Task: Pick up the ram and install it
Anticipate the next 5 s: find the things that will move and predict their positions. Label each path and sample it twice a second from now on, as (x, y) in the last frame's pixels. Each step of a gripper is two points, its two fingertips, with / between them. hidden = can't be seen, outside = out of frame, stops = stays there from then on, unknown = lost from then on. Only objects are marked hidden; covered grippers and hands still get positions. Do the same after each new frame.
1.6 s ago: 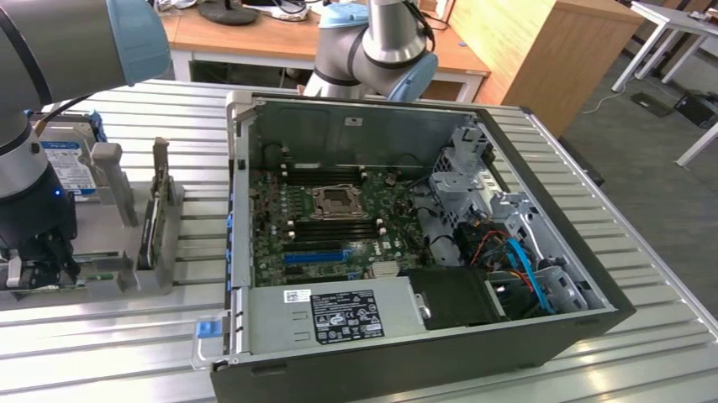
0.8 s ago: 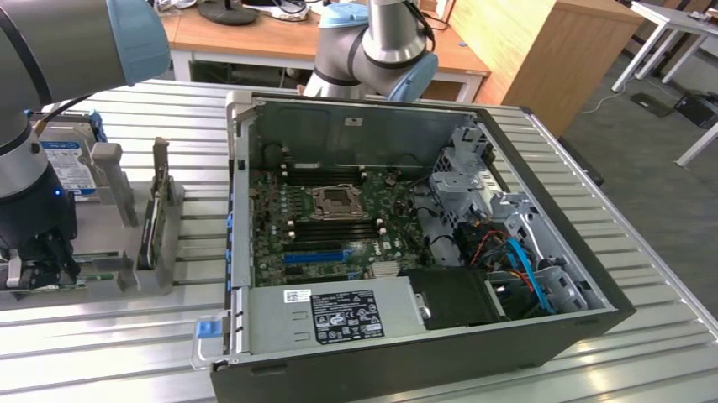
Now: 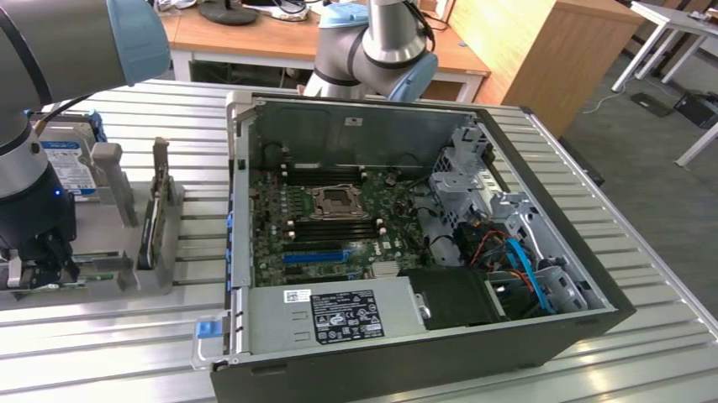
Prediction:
green RAM stick: (61, 283) (61, 283) (61, 283) (61, 283) (61, 283) (61, 283) (60, 283) (58, 281) (55, 277) (52, 272) (48, 267)
black two-finger gripper: (49, 283)/(50, 280) (49, 283)/(50, 280) (49, 283)/(50, 280) (49, 283)/(50, 280) (49, 283)/(50, 280) (49, 283)/(50, 280) (49, 283)/(50, 279) (48, 281)/(49, 277) (45, 276)/(46, 273) (41, 271)/(43, 268) (38, 266)/(39, 262)

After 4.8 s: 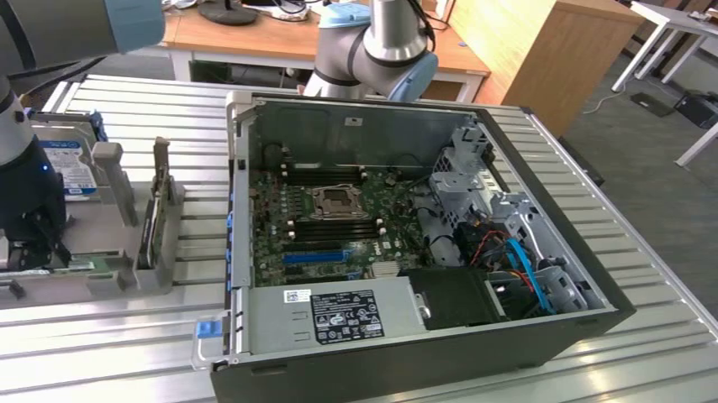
green RAM stick: (49, 269) (47, 264) (44, 260) (41, 255) (39, 251) (35, 244) (33, 238) (30, 233) (27, 228) (25, 224) (22, 219)
black two-finger gripper: (39, 268)/(40, 264) (36, 263)/(37, 259) (33, 258)/(34, 255) (30, 253)/(31, 250) (26, 249)/(27, 245) (23, 242)/(24, 239) (21, 236)/(22, 233) (19, 231)/(20, 227) (17, 226)/(18, 223) (14, 221)/(16, 218) (13, 216)/(14, 213)

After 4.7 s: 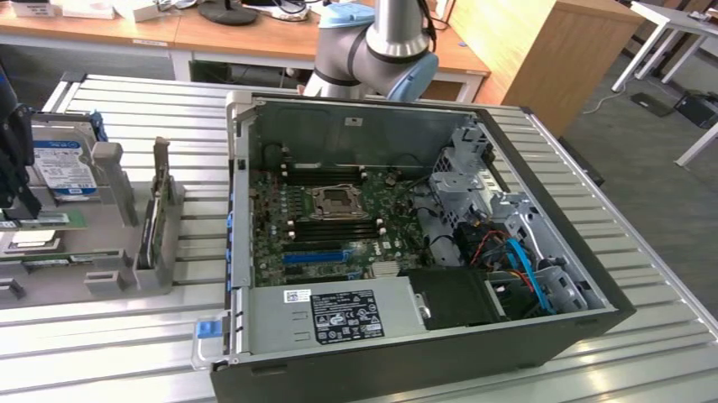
green RAM stick: (24, 222) (21, 217) (18, 213) (16, 209) (14, 205) (11, 200) (9, 195) (6, 193) (5, 190) (3, 186) (2, 183)
black two-finger gripper: (13, 219)/(15, 216) (12, 215)/(13, 211) (10, 209)/(11, 206) (9, 206)/(10, 202) (7, 202)/(8, 199) (6, 197)/(7, 194) (4, 193)/(5, 190) (3, 190)/(4, 186) (2, 186)/(4, 183) (2, 183)/(3, 180) (1, 180)/(2, 176)

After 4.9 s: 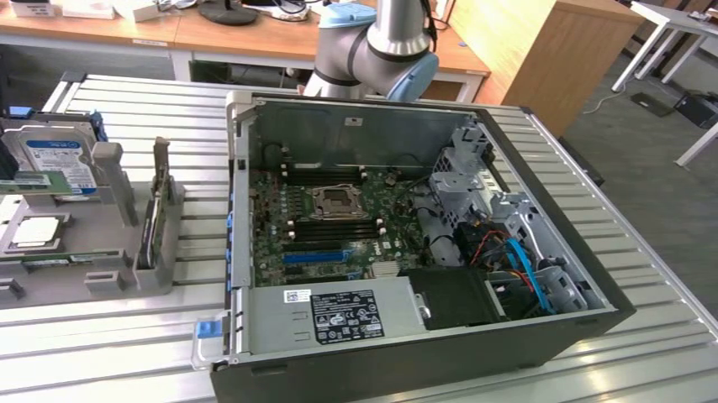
green RAM stick: (2, 184) (2, 181) (1, 177) (1, 174) (0, 171) (0, 170) (1, 169) (4, 169) (7, 169) (16, 169) (48, 169)
black two-finger gripper: (1, 180)/(2, 177) (1, 177)/(2, 174) (1, 174)/(2, 171) (0, 171)/(1, 168) (0, 168)/(1, 165) (0, 166)/(1, 162) (3, 165)/(4, 161) (10, 165)/(11, 161) (17, 165)/(18, 161) (31, 165)/(32, 161) (72, 165)/(73, 161)

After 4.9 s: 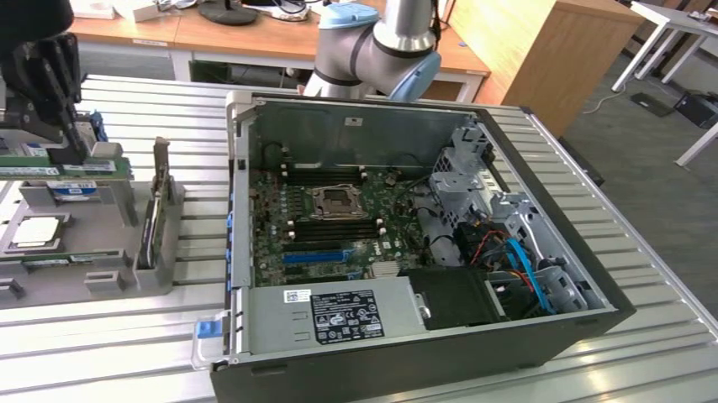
green RAM stick: (44, 169) (65, 169) (84, 169) (100, 169) (115, 169) (131, 169) (149, 169) (168, 169) (183, 169) (198, 170) (213, 170)
black two-finger gripper: (67, 165)/(68, 161) (90, 165)/(92, 162) (111, 166)/(112, 162) (126, 166)/(127, 162) (140, 166)/(141, 162) (155, 166)/(156, 162) (173, 166)/(174, 163) (193, 167)/(195, 163) (209, 167)/(210, 163) (223, 167)/(223, 163) (238, 167)/(238, 163)

